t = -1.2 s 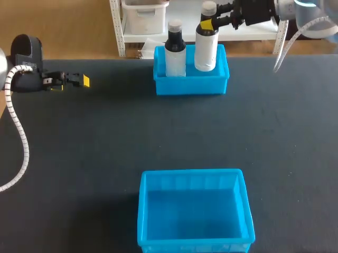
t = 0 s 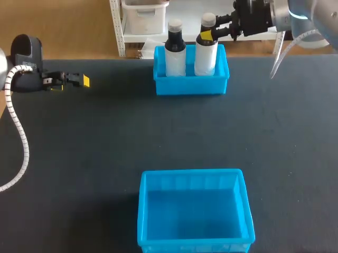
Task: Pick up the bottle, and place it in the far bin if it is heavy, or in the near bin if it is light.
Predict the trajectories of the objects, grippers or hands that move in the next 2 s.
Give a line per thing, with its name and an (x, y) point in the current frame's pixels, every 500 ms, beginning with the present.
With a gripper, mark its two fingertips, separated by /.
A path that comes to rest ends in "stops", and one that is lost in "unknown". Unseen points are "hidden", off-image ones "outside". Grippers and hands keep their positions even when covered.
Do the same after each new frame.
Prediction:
robot's right gripper: (201, 35)/(203, 27) (200, 38)/(201, 30) (199, 40)/(201, 33) (199, 43)/(200, 35) (199, 44)/(200, 36)

